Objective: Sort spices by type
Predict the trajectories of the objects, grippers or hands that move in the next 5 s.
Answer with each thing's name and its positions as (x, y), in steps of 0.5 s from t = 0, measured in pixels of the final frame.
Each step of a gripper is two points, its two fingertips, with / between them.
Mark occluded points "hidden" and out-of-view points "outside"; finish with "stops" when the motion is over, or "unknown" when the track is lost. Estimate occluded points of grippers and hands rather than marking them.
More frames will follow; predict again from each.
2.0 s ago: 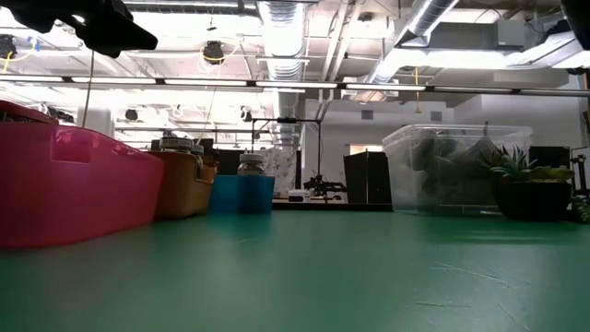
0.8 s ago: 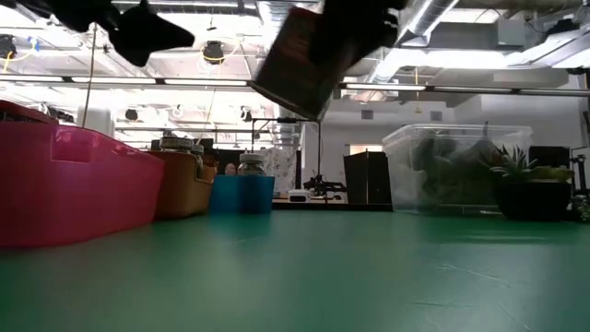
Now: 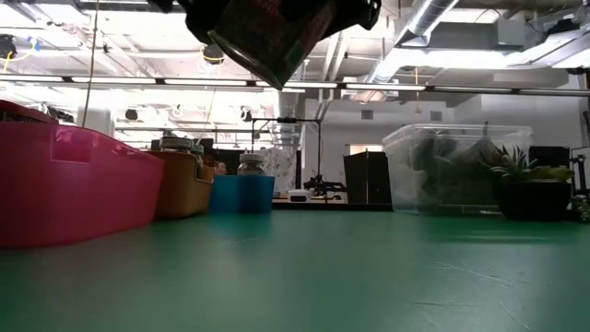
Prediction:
red-lidded spice tin: (271, 28) (268, 22) (265, 17) (256, 27) (208, 39) (136, 41) (102, 101) (106, 129) (107, 145) (108, 160) (110, 172)
robot's left gripper: (270, 18)/outside (290, 7)/outside outside (277, 4)/outside (240, 8)/outside (160, 9)/outside (132, 84)/(113, 73) (129, 107)/(113, 96) (131, 129)/(118, 122) (130, 140)/(114, 134) (126, 155)/(103, 150)
robot's right gripper: (286, 20)/(296, 48) (281, 11)/(292, 42) (283, 5)/(292, 38) outside/(292, 36) (340, 3)/(346, 48) (366, 35)/(374, 64) (347, 42)/(362, 70) (333, 39)/(350, 68) (330, 34)/(347, 65) stops

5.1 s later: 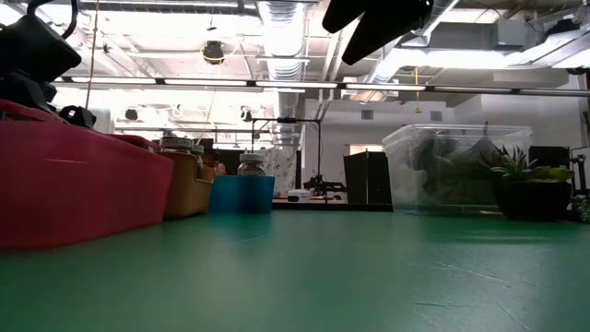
robot's left gripper: (126, 155)/(103, 150) (132, 122)/(100, 111) (139, 73)/(107, 45) (165, 75)/(148, 52) (146, 82)/(125, 57) (129, 88)/(99, 62) (109, 108)/(58, 79) (93, 73)/(19, 32) (91, 45)/outside (79, 39)/outside (73, 42)/outside
robot's right gripper: (328, 33)/(346, 64) (329, 39)/(345, 63) (349, 108)/(361, 113) (383, 92)/(388, 114) (419, 65)/(417, 90) (450, 44)/(444, 72) (470, 76)/(466, 101) (477, 101)/(472, 122) (475, 102)/(471, 122) (474, 97)/(469, 118) (481, 90)/(472, 114)

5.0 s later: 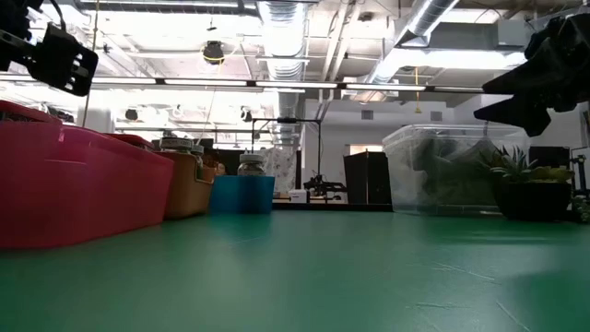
robot's left gripper: (73, 42)/outside (61, 44)/outside (60, 55)/outside (94, 69)/(51, 50) (95, 70)/(54, 52) (95, 75)/(54, 57) stops
robot's right gripper: (481, 90)/(472, 114) (485, 63)/(475, 90) (485, 69)/(475, 95) (480, 96)/(472, 120) (477, 100)/(471, 122) stops

